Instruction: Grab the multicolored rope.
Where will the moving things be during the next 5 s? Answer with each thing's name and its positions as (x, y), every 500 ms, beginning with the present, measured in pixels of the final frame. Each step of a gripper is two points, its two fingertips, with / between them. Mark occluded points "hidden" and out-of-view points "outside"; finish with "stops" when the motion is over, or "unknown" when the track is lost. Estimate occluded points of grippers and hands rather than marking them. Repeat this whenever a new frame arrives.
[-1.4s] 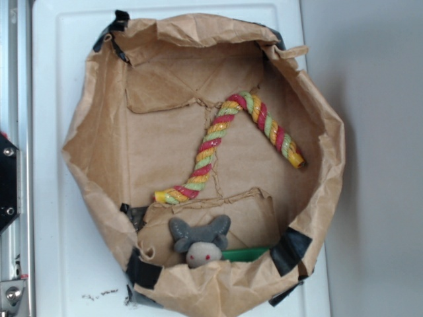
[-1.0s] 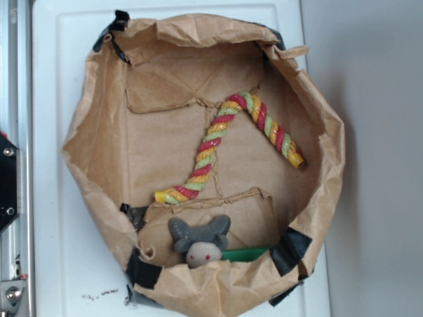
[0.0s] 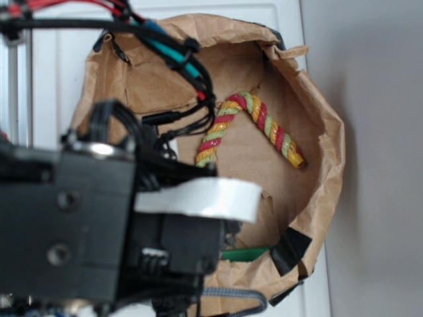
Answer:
multicolored twisted rope: (223, 135) (223, 135) (223, 135) (226, 139) (228, 141) (228, 141) (228, 141) (228, 141) (229, 142) (231, 143) (233, 141)
gray plush mouse: (200, 241) (200, 241) (200, 241) (201, 239) (200, 239) (195, 240) (190, 241) stops
robot's right gripper: (176, 190)/(188, 277) (200, 176)/(213, 252) (209, 153)/(224, 217) (222, 152)/(236, 206) (236, 171)/(246, 209) (217, 174)/(227, 210) (196, 142)/(219, 201) (193, 138)/(228, 187) (196, 148)/(228, 193) (207, 160)/(230, 192) (209, 172)/(223, 194)

